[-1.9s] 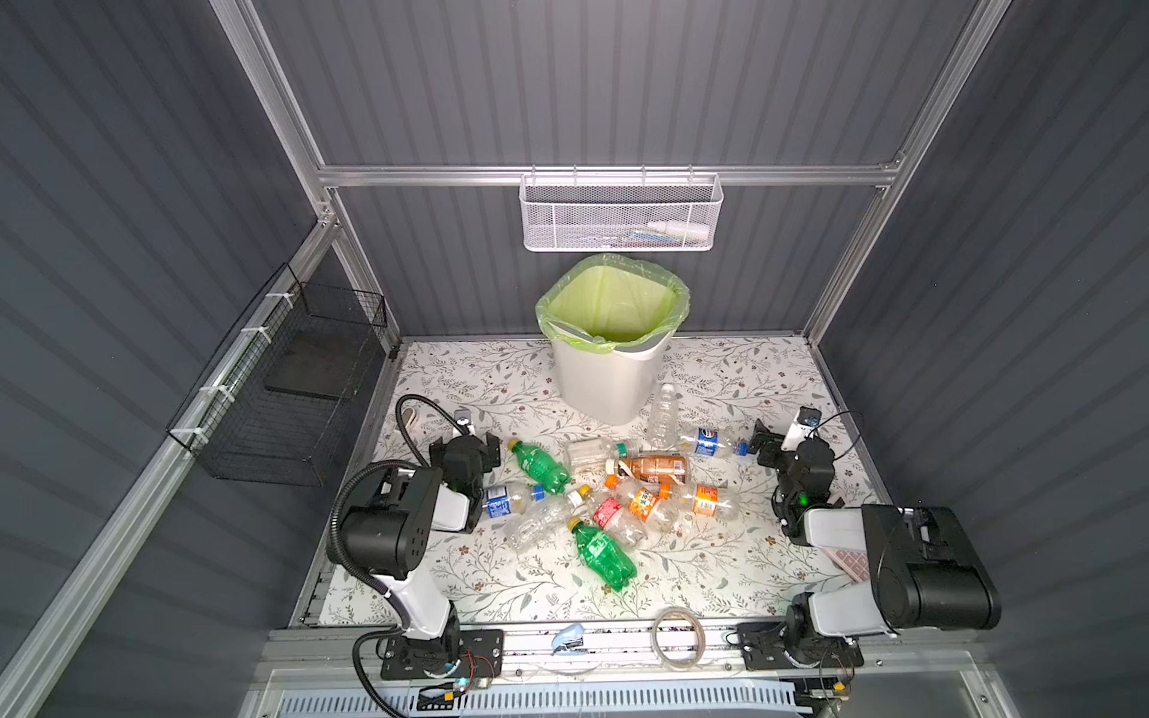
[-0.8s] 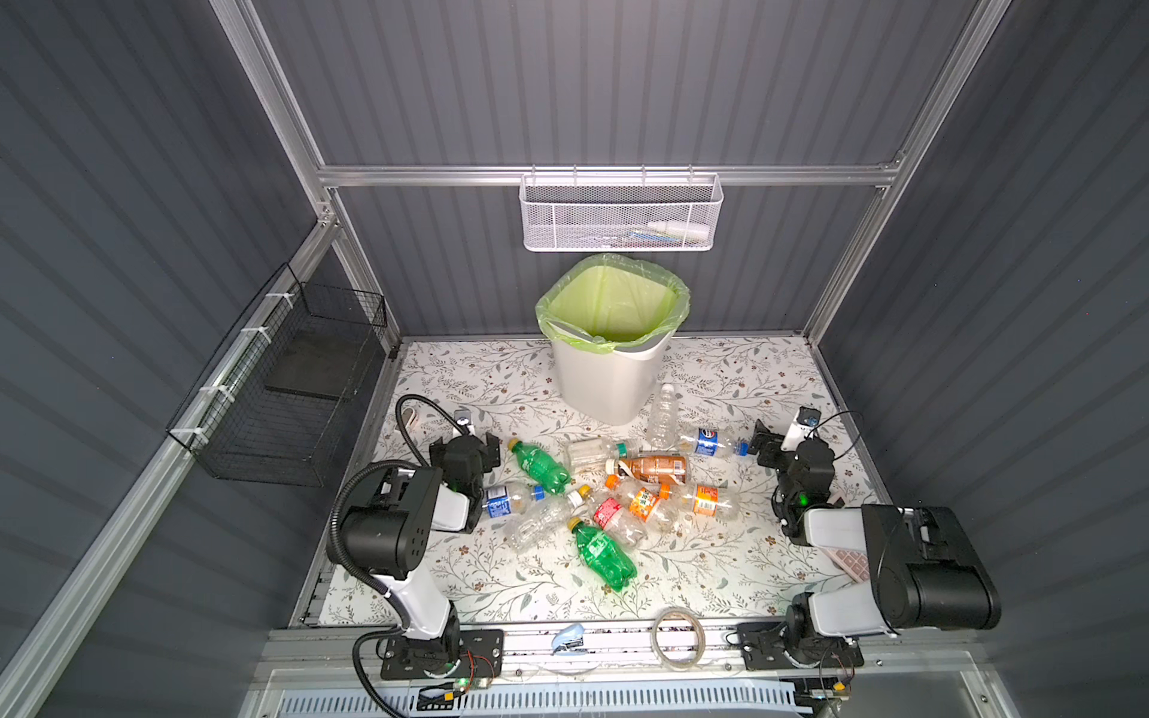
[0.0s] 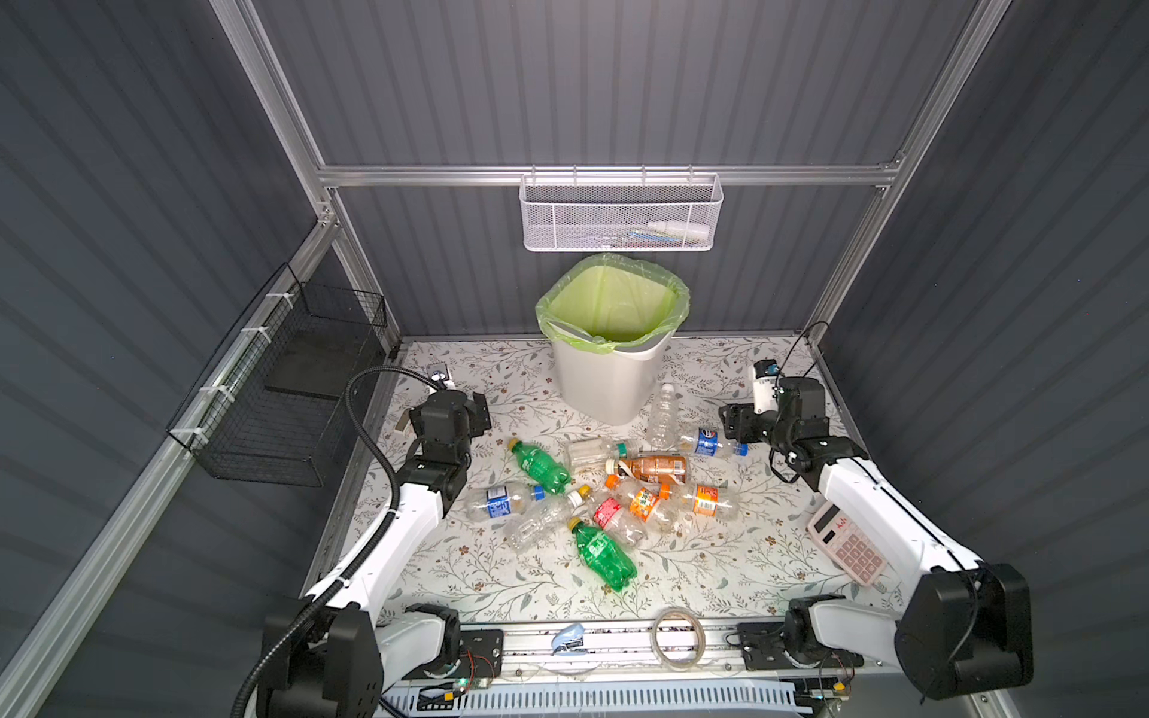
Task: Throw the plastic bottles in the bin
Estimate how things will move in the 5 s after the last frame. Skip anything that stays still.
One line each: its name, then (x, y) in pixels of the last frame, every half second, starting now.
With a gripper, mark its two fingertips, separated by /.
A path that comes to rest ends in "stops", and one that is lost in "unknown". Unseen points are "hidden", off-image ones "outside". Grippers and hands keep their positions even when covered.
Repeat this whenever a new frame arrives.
green soda bottle: (603, 555) (603, 555) (603, 555) (603, 555) (603, 555) (597, 555) (595, 540) (650, 471) (670, 371) (647, 265) hidden
robot's left gripper: (428, 404)/(472, 395) (450, 425)/(494, 420) (457, 427)/(499, 422) (457, 436)/(500, 430) (457, 438)/(500, 432) (458, 440)/(501, 434) (458, 440)/(501, 434) (458, 432)/(502, 426) (482, 430)/(524, 433) (484, 433)/(527, 439) (490, 453)/(532, 468)
robot's right gripper: (723, 409)/(756, 405) (710, 459)/(741, 455) (644, 540)/(673, 518) (593, 588)/(622, 555) (590, 589)/(618, 559) (590, 581)/(612, 556) (597, 575)/(618, 552) (633, 508)/(657, 494) (712, 426)/(743, 417) (678, 248)/(715, 240) (673, 309)/(721, 303)

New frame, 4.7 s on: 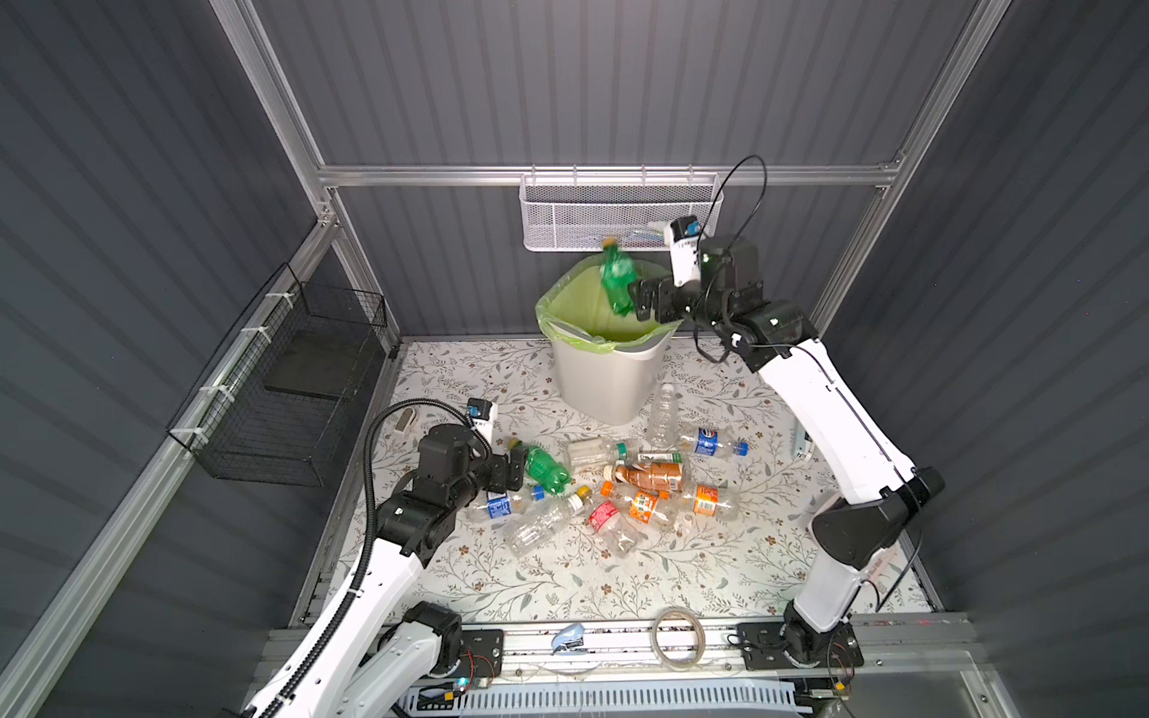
clear bottle with white cap: (542, 521) (542, 521) (542, 521) (542, 521) (542, 521) hidden hidden hidden (545, 397) (585, 275) hidden
robot's left gripper: (483, 443)/(527, 451) (511, 464)/(547, 490) (527, 482)/(555, 517) (534, 501)/(555, 536) (537, 515)/(554, 546) (542, 513)/(554, 537) (536, 496)/(550, 521) (529, 459)/(553, 480) (527, 403)/(559, 422) (594, 176)/(658, 208) (570, 251)/(622, 275)
robot's right gripper: (629, 288)/(676, 275) (708, 327)/(756, 325) (719, 385)/(761, 389) (724, 391)/(764, 398) (728, 395)/(767, 405) (731, 399)/(769, 410) (728, 409)/(765, 419) (722, 414)/(758, 423) (698, 438)/(734, 443) (680, 451)/(716, 454) (699, 469)/(740, 470)

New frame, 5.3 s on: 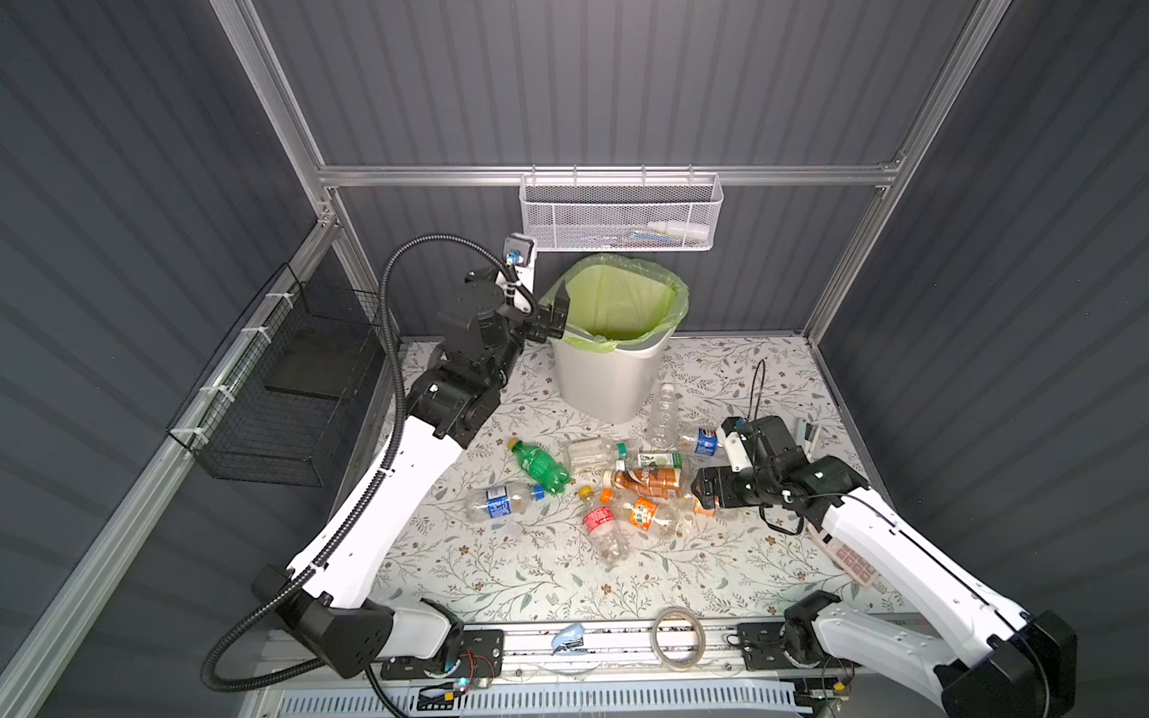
clear bottle with orange label: (641, 513) (621, 547) (606, 564) (597, 574) (599, 567) (627, 529) (695, 456) (736, 413) hidden hidden hidden
brown tea bottle: (643, 481) (634, 508) stops
red-label bottle with yellow cap: (601, 528) (571, 542) (552, 547) (540, 549) stops
robot's left gripper: (504, 268)/(563, 284) (491, 368)/(542, 376) (474, 421)/(525, 420) (458, 470)/(507, 457) (459, 477)/(507, 463) (463, 477)/(511, 465) (478, 456)/(526, 457) (486, 443)/(533, 455) (477, 456)/(525, 466) (482, 453)/(525, 476) (486, 471)/(518, 507)
robot's right gripper: (693, 485)/(734, 481) (666, 486)/(700, 470) (613, 567)/(639, 535) (590, 592)/(612, 558) (592, 586)/(611, 559) (602, 548)/(619, 530) (666, 460)/(686, 450) (728, 372)/(754, 365) (630, 279)/(672, 270) (703, 305)/(744, 302) (713, 365)/(747, 367)

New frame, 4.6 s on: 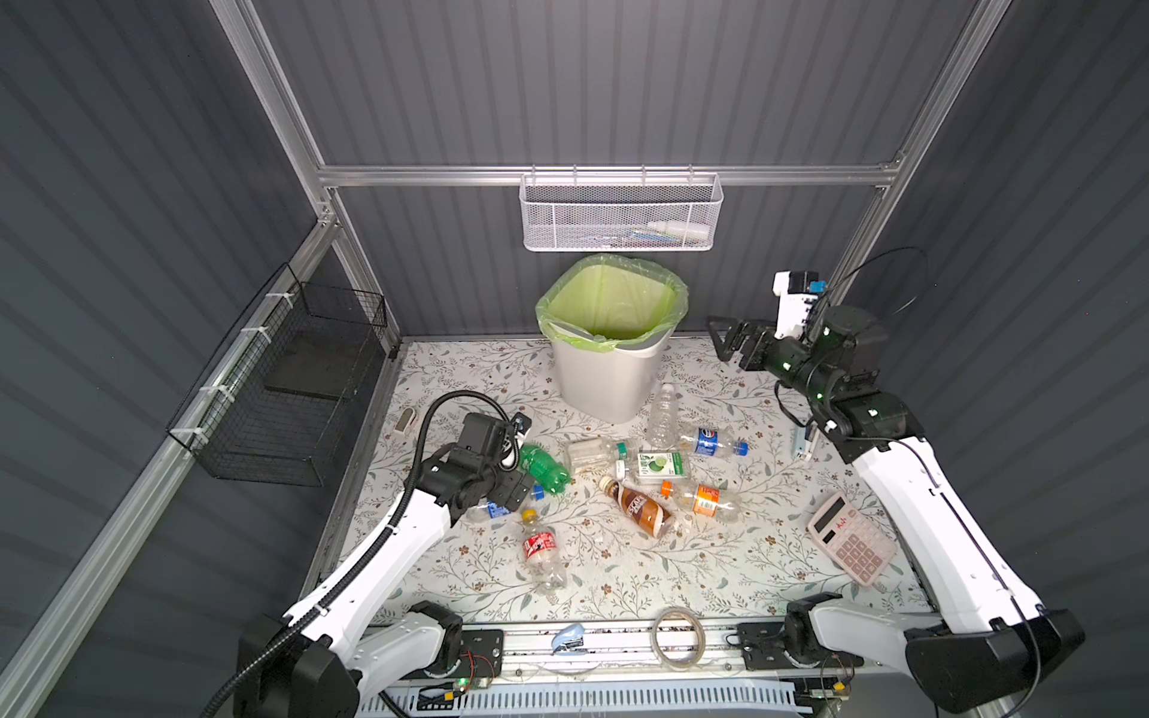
clear bottle with blue label: (505, 501) (505, 501) (505, 501) (505, 501) (502, 496) (505, 482) (511, 463) (513, 431) (537, 359) (572, 224) hidden
robot's left gripper: (484, 456)/(524, 482) (486, 473)/(515, 510) (483, 482)/(505, 520) (485, 486)/(501, 516) (485, 492)/(497, 516) (484, 485)/(497, 508) (494, 462)/(513, 481) (501, 426)/(526, 442) (519, 374)/(546, 392) (552, 171)/(608, 199) (554, 262)/(604, 285)
robot's right gripper: (705, 322)/(744, 321) (715, 367)/(748, 370) (712, 375)/(742, 380) (715, 381)/(745, 388) (720, 383)/(749, 391) (717, 390)/(744, 401) (710, 415)/(740, 425) (694, 437)/(727, 444) (681, 461)/(716, 466) (680, 458)/(714, 462) (672, 471)/(709, 469)

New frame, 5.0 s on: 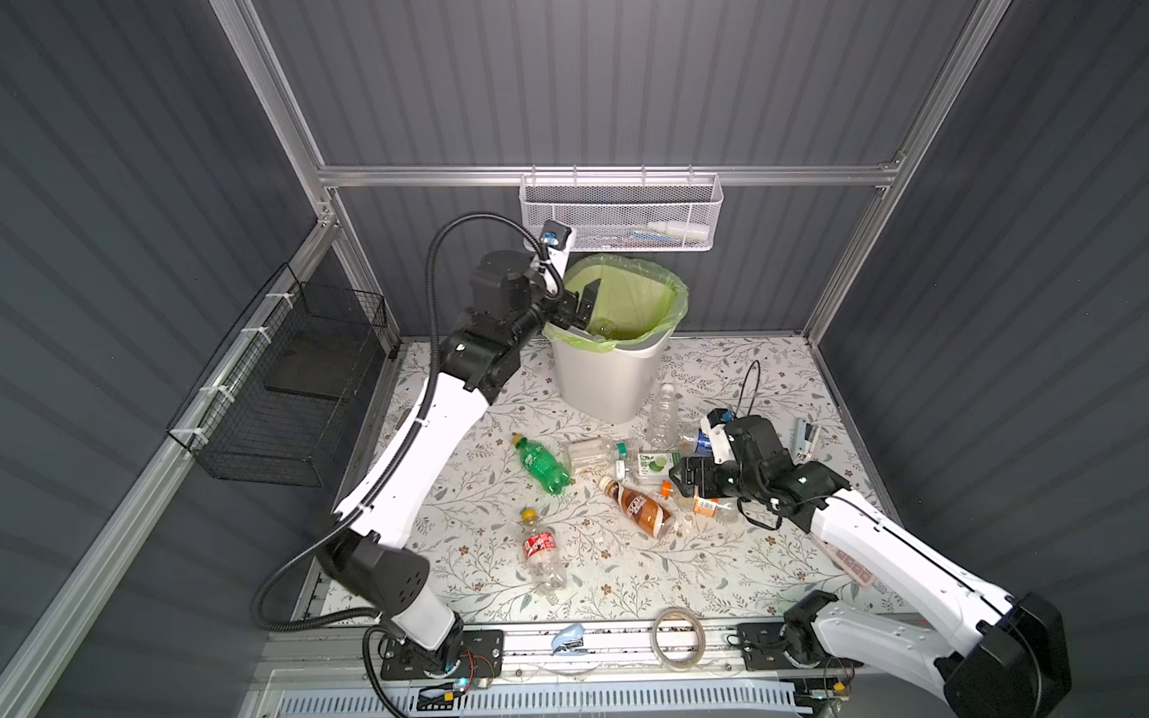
brown tea bottle: (636, 506) (636, 506) (636, 506) (634, 508) (635, 508) (643, 484) (681, 443) (714, 348) (711, 262) hidden hidden
robot's left gripper: (547, 259)/(598, 282) (489, 326)/(543, 337) (458, 385)/(513, 385) (458, 398)/(512, 398) (461, 408)/(513, 407) (462, 410)/(514, 409) (463, 410)/(515, 410) (465, 403)/(518, 405) (457, 426)/(510, 421) (468, 463)/(518, 457) (500, 524)/(545, 514)
robot's right gripper: (671, 471)/(707, 469) (648, 497)/(680, 479) (627, 515)/(654, 489) (624, 519)/(646, 495) (625, 517)/(640, 500) (627, 498)/(644, 483) (666, 453)/(686, 443) (719, 398)/(743, 393) (623, 253)/(667, 242) (648, 293)/(691, 286) (675, 320)/(717, 319)

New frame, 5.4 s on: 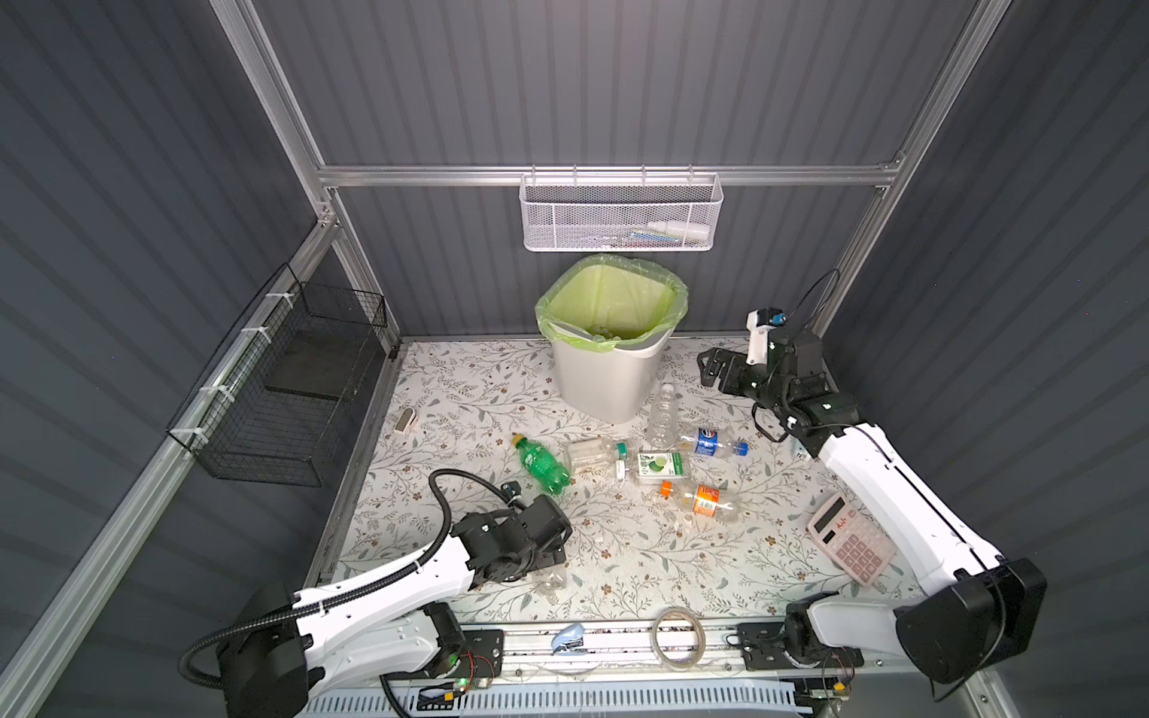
red-label bottle with yellow cap: (540, 549) (540, 549) (540, 549) (538, 532) (525, 491) (551, 387) (603, 221) hidden hidden hidden hidden
robot's left gripper: (511, 555)/(555, 543) (521, 559)/(561, 547) (527, 556)/(556, 549) (529, 532)/(557, 530) (513, 495)/(541, 497) (528, 420)/(560, 431) (571, 193)/(631, 209) (557, 267)/(610, 283) (495, 317)/(549, 324) (477, 375)/(529, 378) (471, 393)/(521, 395)
robot's right gripper: (700, 357)/(742, 363) (719, 409)/(763, 418) (721, 417)/(759, 427) (711, 431)/(746, 439) (711, 436)/(745, 444) (714, 436)/(748, 444) (713, 432)/(743, 440) (711, 446)/(745, 450) (689, 484)/(722, 469) (693, 506)/(717, 477) (693, 513)/(712, 481)

